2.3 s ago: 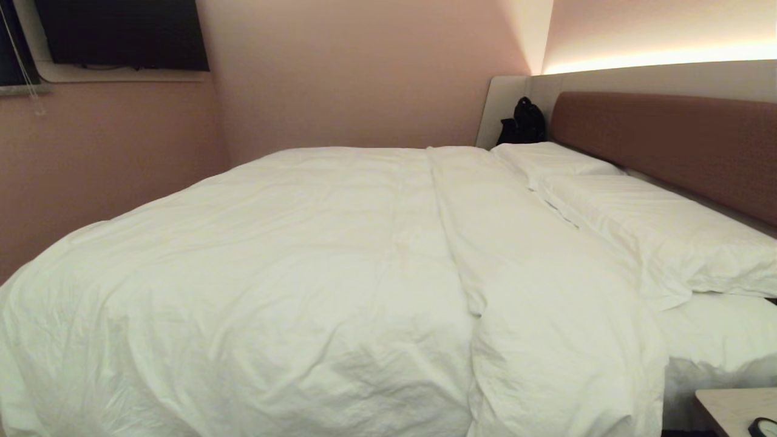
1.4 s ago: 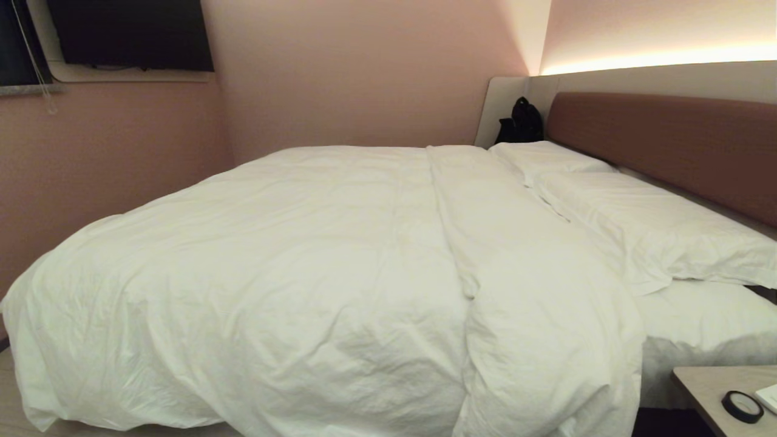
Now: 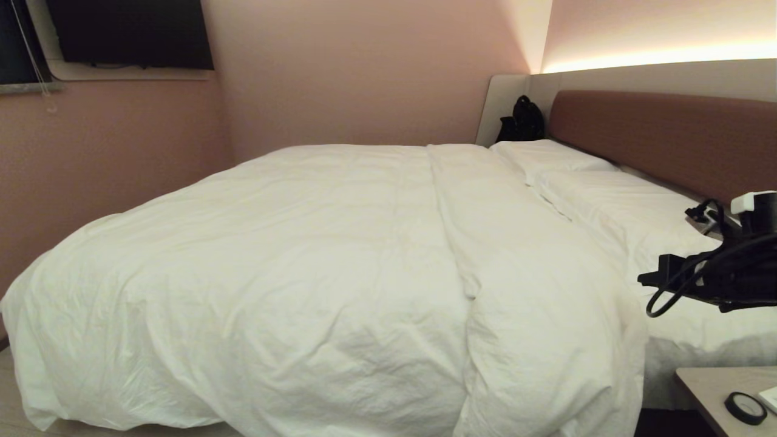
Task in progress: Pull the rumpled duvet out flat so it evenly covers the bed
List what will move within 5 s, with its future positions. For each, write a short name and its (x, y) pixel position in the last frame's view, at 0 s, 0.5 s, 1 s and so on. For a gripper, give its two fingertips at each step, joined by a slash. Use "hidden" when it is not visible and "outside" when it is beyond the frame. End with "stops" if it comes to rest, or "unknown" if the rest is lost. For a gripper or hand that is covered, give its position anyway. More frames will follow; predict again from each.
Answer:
robot's right gripper: (641, 282)/(641, 282) (653, 308)/(653, 308) (637, 328)/(650, 327) (628, 339)/(645, 328) (605, 340)/(623, 325) (595, 343)/(610, 330) (601, 338)/(602, 337) (625, 338)/(626, 338) (651, 336)/(651, 336) (644, 346)/(644, 346) (636, 357)/(644, 353)

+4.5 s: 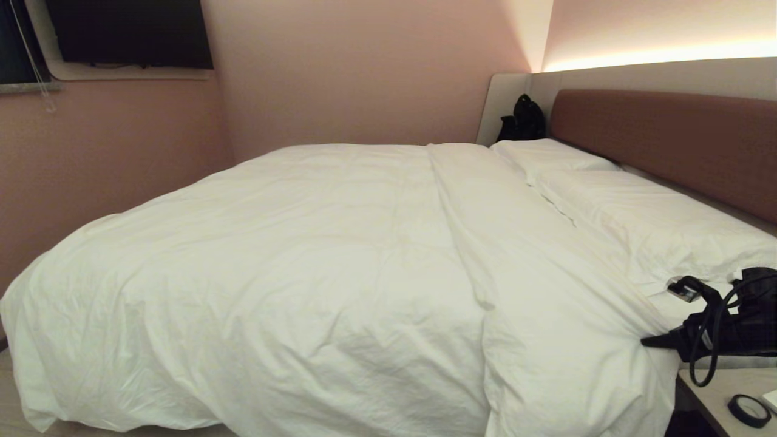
robot's right gripper: (645, 345)/(646, 345) (636, 357)/(643, 353) (645, 342)/(668, 329) (627, 324)/(650, 305) (606, 279)/(639, 263) (651, 249)/(676, 253) outside outside outside outside outside

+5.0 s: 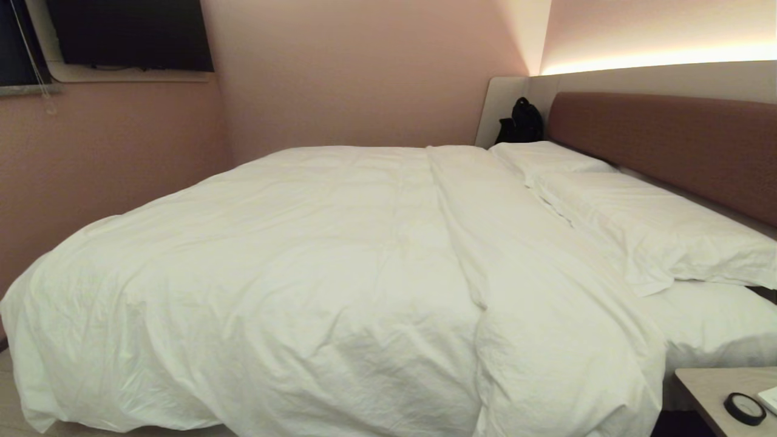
white duvet: (347, 300) (347, 300) (347, 300) (347, 300) (347, 300) (349, 300) (368, 300) (400, 300) (430, 300) (457, 298) (478, 296)

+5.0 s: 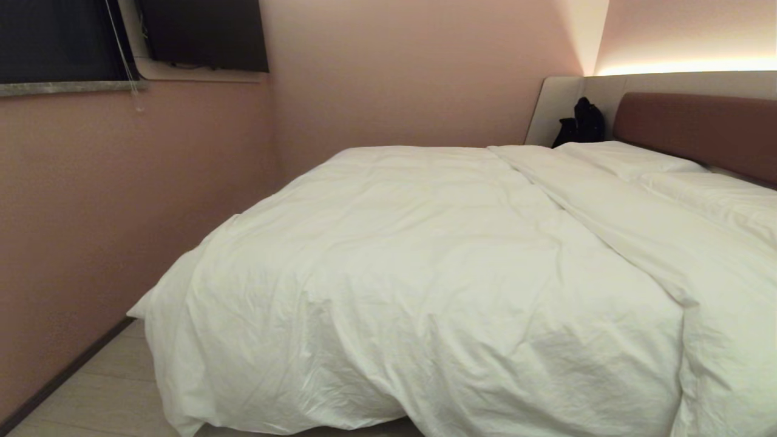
white duvet: (478, 296) (496, 294) (513, 292) (530, 290) (545, 289) (558, 288) (570, 287) (577, 286) stops

